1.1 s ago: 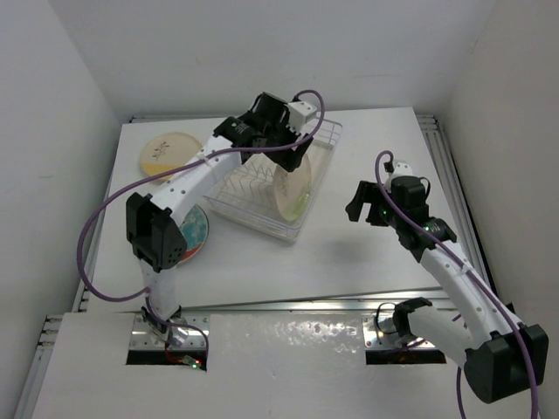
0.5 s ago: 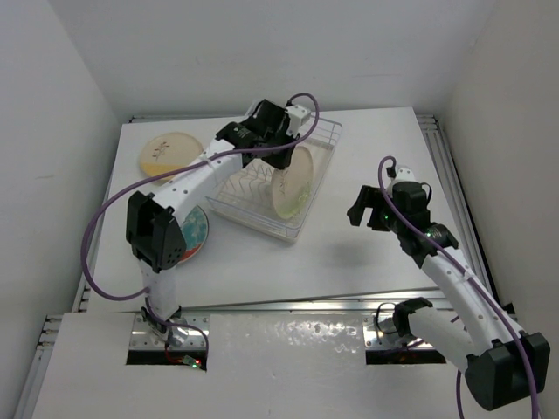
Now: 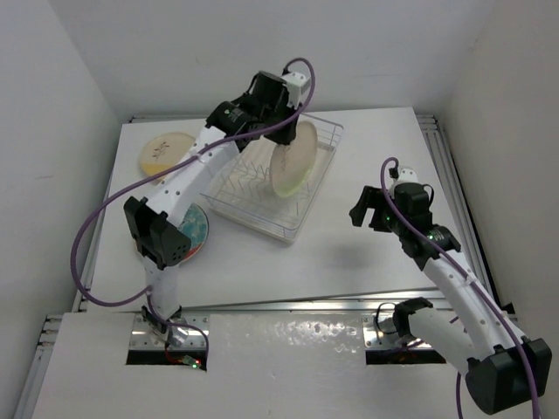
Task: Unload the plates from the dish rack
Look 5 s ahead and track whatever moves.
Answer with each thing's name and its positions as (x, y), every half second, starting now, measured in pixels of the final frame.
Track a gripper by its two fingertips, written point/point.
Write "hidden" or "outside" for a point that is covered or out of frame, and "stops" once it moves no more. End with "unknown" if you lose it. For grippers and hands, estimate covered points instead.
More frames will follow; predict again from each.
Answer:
cream and green plate: (293, 159) (251, 102) (165, 117) (161, 133) (169, 142) (170, 155) stops
robot's left gripper: (294, 135)/(296, 136) (247, 83)/(250, 83) (119, 89)/(122, 88) (141, 116)/(143, 115) (147, 128)/(150, 126) (139, 155)/(150, 148) (141, 158)/(156, 154) (140, 160)/(157, 156) (79, 119)/(112, 114) (71, 188)/(108, 180) (62, 191)/(99, 180)
robot's right gripper: (352, 211)/(379, 215) (351, 209)/(377, 212) (344, 209)/(369, 211) (342, 209)/(367, 212) (343, 204)/(368, 208) (343, 205)/(367, 210) (339, 203)/(363, 207) (339, 202)/(364, 206) (388, 188)/(421, 195) (409, 189)/(442, 198) (405, 188)/(439, 195)

